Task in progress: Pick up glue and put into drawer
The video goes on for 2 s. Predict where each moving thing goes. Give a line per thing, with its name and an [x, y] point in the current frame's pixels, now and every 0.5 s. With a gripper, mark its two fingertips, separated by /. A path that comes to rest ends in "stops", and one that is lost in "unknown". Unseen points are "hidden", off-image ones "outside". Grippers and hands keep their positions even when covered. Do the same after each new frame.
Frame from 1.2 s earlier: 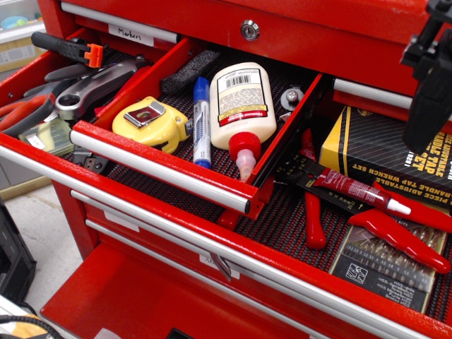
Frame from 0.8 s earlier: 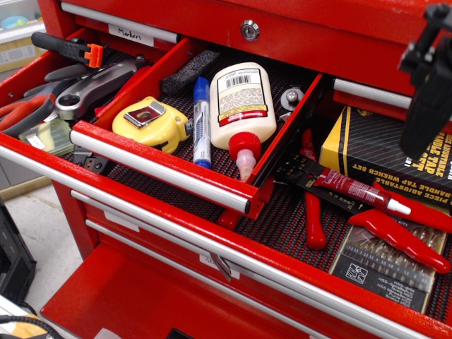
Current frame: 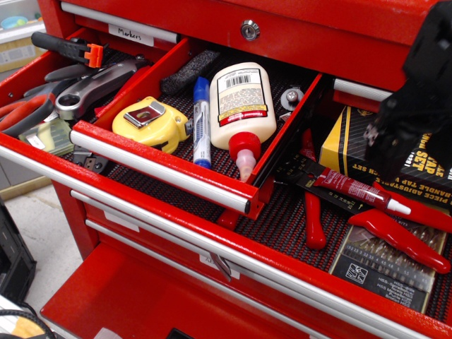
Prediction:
small red glue tube with white cap: [359, 192] [359, 192] [360, 192] [359, 182] [342, 131]
black robot gripper: [384, 180]/[397, 169] [366, 199]/[382, 180] [362, 207]/[375, 188] [359, 197]/[369, 184] [343, 147]/[354, 137]

